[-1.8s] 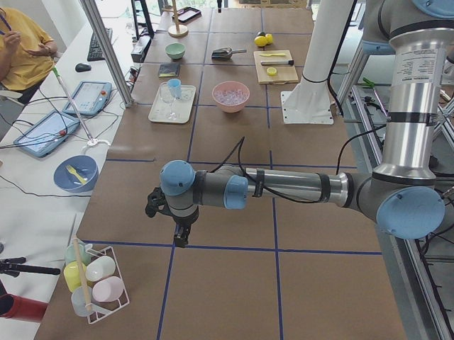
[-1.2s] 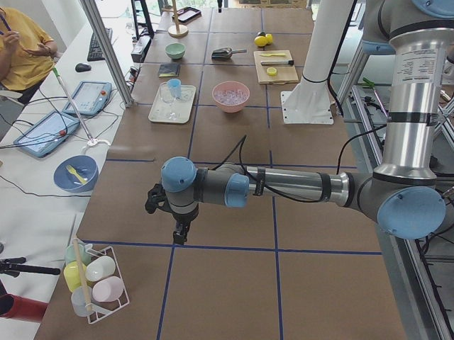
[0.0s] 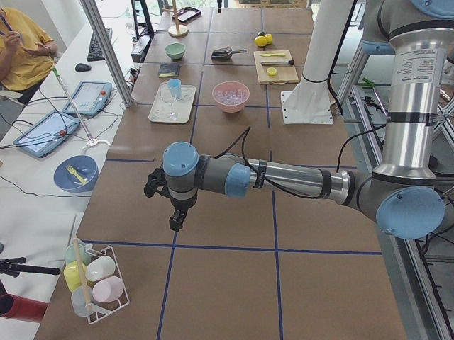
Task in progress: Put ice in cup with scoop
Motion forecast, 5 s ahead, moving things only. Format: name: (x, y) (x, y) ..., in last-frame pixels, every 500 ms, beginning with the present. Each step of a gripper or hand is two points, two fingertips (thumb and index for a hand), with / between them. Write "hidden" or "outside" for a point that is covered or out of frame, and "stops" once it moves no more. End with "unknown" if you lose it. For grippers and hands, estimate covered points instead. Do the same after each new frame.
robot's left gripper: (180, 226)/(191, 203) (181, 185)/(198, 168) (199, 150)/(218, 142) (208, 124)/(226, 121) (223, 116)/(239, 115) stops
robot's right gripper: (222, 13)/(222, 7) (222, 14)/(221, 9) (222, 17)/(221, 12) (223, 22)/(221, 18) (228, 31)/(226, 28) (232, 37)/(231, 34) (239, 44)/(239, 39) (243, 53)/(244, 46) (244, 57)/(245, 50) (244, 58)/(244, 53) (244, 57)/(244, 55)

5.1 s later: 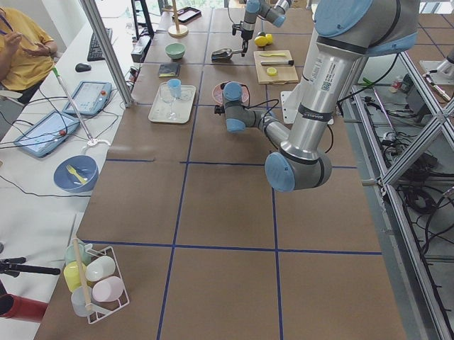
metal ice scoop: (226, 54) (225, 50) (225, 50) (223, 59) (224, 65) (228, 66) (231, 66) (233, 67) (234, 69) (237, 71) (238, 75)
robot's right gripper: (244, 57)/(244, 55) (244, 51)/(243, 50) (245, 50)/(244, 49) (242, 57)/(240, 56) (246, 58)/(243, 56) (248, 50)/(245, 49) (246, 49)/(243, 48) (242, 47)/(239, 45) (245, 46)/(241, 46) (246, 49)/(242, 48) (249, 54)/(246, 53)

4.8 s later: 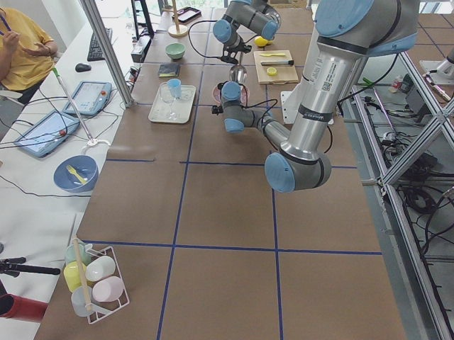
metal ice scoop: (238, 73) (238, 77) (237, 81) (236, 82) (235, 83) (235, 85) stops
robot's right gripper: (248, 52)/(244, 51) (249, 59)/(246, 58) (249, 63)/(246, 62) (249, 66)/(245, 65) (248, 69)/(245, 68) (248, 70)/(245, 69) (249, 70)/(246, 69) (250, 74)/(247, 73) (250, 76)/(247, 76) stops

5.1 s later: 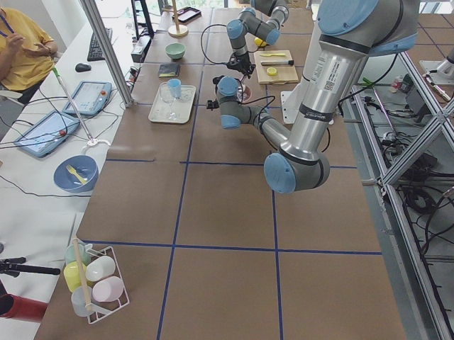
metal ice scoop: (238, 87) (238, 86) (239, 85) (238, 81) (238, 77) (235, 74) (222, 72) (207, 70) (195, 68) (186, 66) (185, 66)
robot's right gripper: (251, 78)/(248, 78) (251, 79)/(248, 79) (252, 79)/(249, 78) (253, 74)/(249, 73) (252, 71)/(249, 71) (251, 69)/(248, 68) (245, 67)/(242, 66) (230, 66)/(227, 64) (214, 65)/(213, 64) (210, 63)/(208, 62) (210, 62)/(208, 61)

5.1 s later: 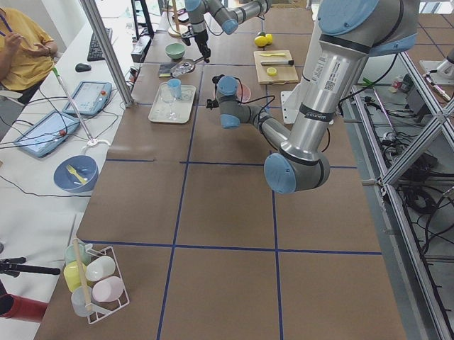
metal ice scoop: (185, 67) (186, 67) (187, 67) (187, 67) (186, 66) (186, 66) (186, 65) (187, 62) (198, 52) (203, 49) (209, 47)
robot's left gripper: (212, 108)/(229, 107) (212, 108)/(229, 107) (212, 108)/(229, 107) (212, 108)/(229, 107) (212, 108)/(229, 107) (212, 108)/(229, 107) (212, 108)/(229, 107) (212, 108)/(229, 107) (211, 108)/(228, 108) (205, 110)/(222, 109) (197, 117)/(214, 115)
robot's right gripper: (210, 62)/(208, 61) (210, 62)/(208, 60) (211, 60)/(209, 58) (210, 58)/(208, 57) (210, 56)/(208, 55) (209, 54)/(207, 52) (208, 52)/(207, 50) (210, 50)/(208, 49) (221, 42)/(220, 41) (227, 42)/(226, 40) (231, 49)/(231, 47)

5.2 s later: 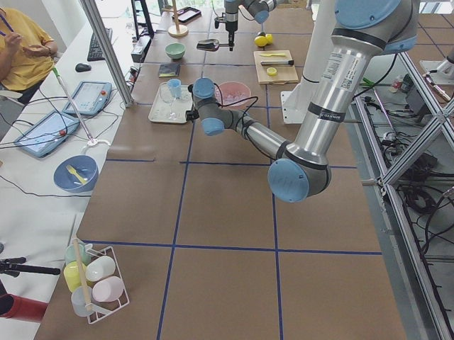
metal ice scoop: (211, 45) (222, 49) (225, 51) (226, 51) stops
hand in image on the right: (34, 45)/(24, 48) (38, 43)/(33, 46) (39, 40)/(35, 43) (39, 40)/(34, 42) (38, 40)/(32, 42) (37, 40)/(31, 43) stops
robot's left gripper: (192, 121)/(210, 118) (180, 138)/(198, 133) (181, 145)/(200, 140) (181, 145)/(200, 140) (181, 144)/(200, 139) (179, 142)/(198, 137) (179, 140)/(198, 135) (179, 141)/(198, 135) (179, 147)/(197, 140) (174, 174)/(191, 163) (183, 216)/(196, 197)
robot's right gripper: (234, 51)/(234, 50) (242, 54)/(243, 52) (245, 55)/(246, 54) (245, 56)/(245, 54) (247, 56)/(247, 54) (248, 57)/(248, 56) (248, 59)/(248, 57) (248, 60)/(248, 56) (243, 54)/(243, 47) (235, 39)/(236, 34) (230, 24)/(230, 18)

